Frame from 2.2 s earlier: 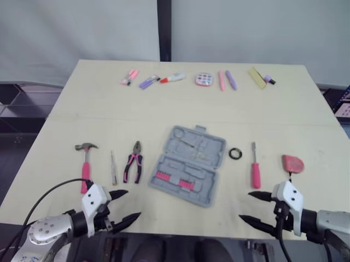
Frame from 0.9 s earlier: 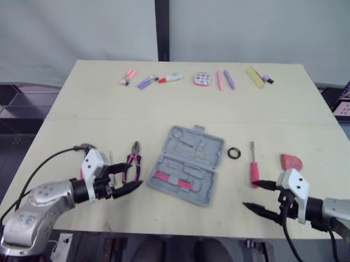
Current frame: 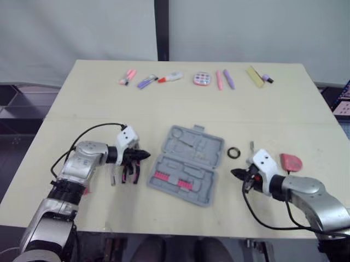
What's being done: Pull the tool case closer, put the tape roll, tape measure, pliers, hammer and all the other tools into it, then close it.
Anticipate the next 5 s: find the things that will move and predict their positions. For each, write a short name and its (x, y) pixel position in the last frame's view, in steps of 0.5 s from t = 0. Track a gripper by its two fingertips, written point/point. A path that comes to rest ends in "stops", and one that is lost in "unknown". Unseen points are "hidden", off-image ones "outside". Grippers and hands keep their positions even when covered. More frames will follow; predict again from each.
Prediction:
grey tool case: (186, 166) (184, 165) (184, 165) (186, 166) (187, 173) (188, 181) (187, 191) (190, 201) (190, 202) stops
left gripper: (150, 154)/(150, 156) (156, 153)/(156, 154) (160, 152)/(160, 153) (165, 153)/(165, 154) (163, 164)/(163, 165) (162, 175)/(162, 176) (160, 186)/(160, 187) (161, 195)/(161, 196) (161, 196)/(161, 197) (161, 197)/(161, 198) (157, 198)/(158, 201)
right gripper: (231, 171)/(231, 172) (225, 171)/(225, 172) (218, 169)/(218, 170) (213, 167)/(213, 168) (214, 172)/(214, 173) (215, 177)/(215, 179) (214, 187)/(214, 188) (218, 198)/(218, 199) (219, 198)/(219, 199) (221, 198)/(221, 199) (224, 199)/(224, 202)

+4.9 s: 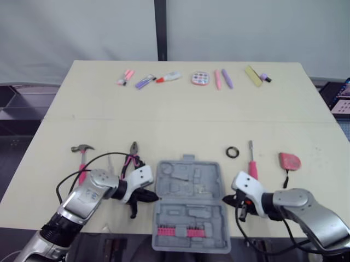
black tape roll: (232, 152) (233, 153) (234, 153) (234, 153) (233, 153) (232, 153) (232, 152) (232, 152) (230, 155) (225, 149) (198, 154)
left gripper: (160, 198)/(160, 199) (145, 198)/(148, 209) (131, 199)/(137, 219) (116, 200)/(125, 229) (124, 192)/(134, 221) (133, 185)/(143, 213) (139, 179)/(151, 207) (139, 181)/(150, 209) (138, 181)/(149, 209) (136, 176)/(148, 203) (129, 178)/(140, 204)
right gripper: (222, 199)/(222, 200) (233, 200)/(230, 209) (244, 201)/(238, 217) (255, 201)/(247, 226) (247, 184)/(241, 207) (239, 167)/(235, 187) (232, 153)/(229, 172) (228, 153)/(224, 171) (226, 156)/(224, 164) (221, 150)/(221, 153) (195, 156)/(194, 159)

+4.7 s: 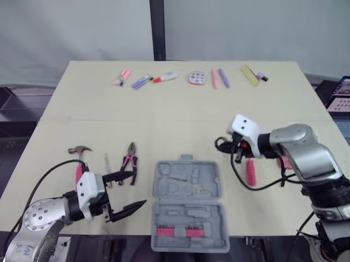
black tape roll: (221, 144) (183, 160) (169, 168) (166, 168) (163, 168) stops
left gripper: (135, 173)/(147, 200) (126, 181)/(136, 207) (125, 181)/(134, 208) (124, 182)/(134, 208) (123, 183)/(133, 208) (122, 183)/(133, 208) (121, 184)/(132, 208) (121, 184)/(132, 208) (121, 183)/(133, 208) stops
right gripper: (218, 145)/(218, 148) (179, 163)/(178, 166) (166, 170)/(165, 174) (163, 170)/(162, 173) (160, 170)/(159, 173) (158, 169)/(157, 172) (158, 169)/(157, 172) (158, 169)/(156, 172) (158, 166)/(156, 171) (160, 160)/(156, 169) (174, 162)/(170, 173)

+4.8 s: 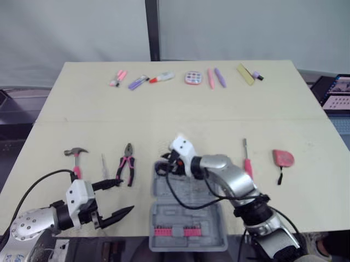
pink tape measure: (283, 158) (286, 160) (288, 161) (287, 160) (289, 162) (288, 160) (288, 161) (288, 161) (288, 161) (290, 162) (280, 179)
left gripper: (123, 181)/(135, 206) (124, 185)/(136, 211) (126, 190)/(137, 215) (128, 192)/(139, 218) (138, 188)/(147, 217) (147, 181)/(154, 212) (147, 181)/(155, 211) (146, 181)/(154, 211) (145, 181)/(153, 210) (145, 180)/(154, 209) (149, 181)/(156, 211)
right gripper: (161, 156)/(156, 168) (195, 172)/(190, 182) (229, 187)/(223, 197) (245, 195)/(240, 204) (257, 188)/(250, 195) (294, 181)/(269, 188) (297, 170)/(274, 179) (294, 163)/(273, 174) (288, 166)/(274, 174) (281, 172)/(278, 176) (273, 193)/(271, 197)

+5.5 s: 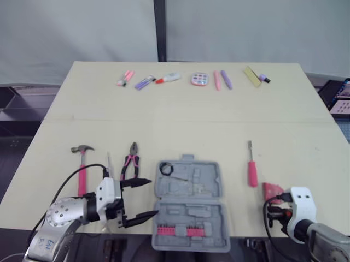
pink tape measure: (273, 193) (272, 198) (272, 199) (272, 199) (273, 200) (272, 200) (272, 200) (272, 200) (272, 200) (272, 199) (269, 193)
left gripper: (152, 181)/(159, 211) (153, 183)/(160, 212) (153, 184)/(160, 213) (153, 185)/(160, 215) (153, 186)/(159, 217) (154, 188)/(158, 221) (151, 188)/(154, 220) (143, 186)/(145, 218) stops
right gripper: (269, 208)/(267, 213) (268, 213)/(267, 220) (268, 214)/(267, 221) (272, 211)/(264, 220) (279, 205)/(259, 218) (304, 206)/(277, 225) (300, 188)/(289, 209) (280, 188)/(279, 213) (274, 187)/(275, 212) (272, 187)/(271, 210) (270, 184)/(269, 204)

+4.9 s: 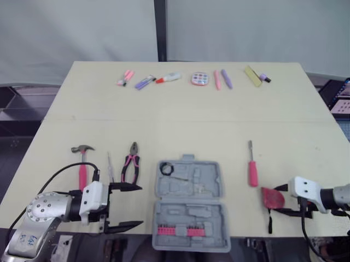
pink tape measure: (272, 198) (258, 173) (226, 172) (210, 171) (207, 170) stops
left gripper: (143, 188)/(144, 222) (145, 181)/(147, 212) (148, 178)/(152, 207) (147, 179)/(152, 208) (146, 181)/(151, 209) (147, 181)/(152, 209) (148, 181)/(153, 210) (149, 180)/(154, 209) (150, 179)/(155, 207) stops
right gripper: (273, 189)/(272, 209) (259, 162)/(258, 185) (229, 161)/(228, 183) (213, 161)/(211, 179) (210, 159)/(208, 177) (210, 158)/(208, 175) (210, 156)/(208, 174) (210, 155)/(208, 172) (210, 155)/(207, 170) (209, 155)/(206, 169) (209, 158)/(207, 168)

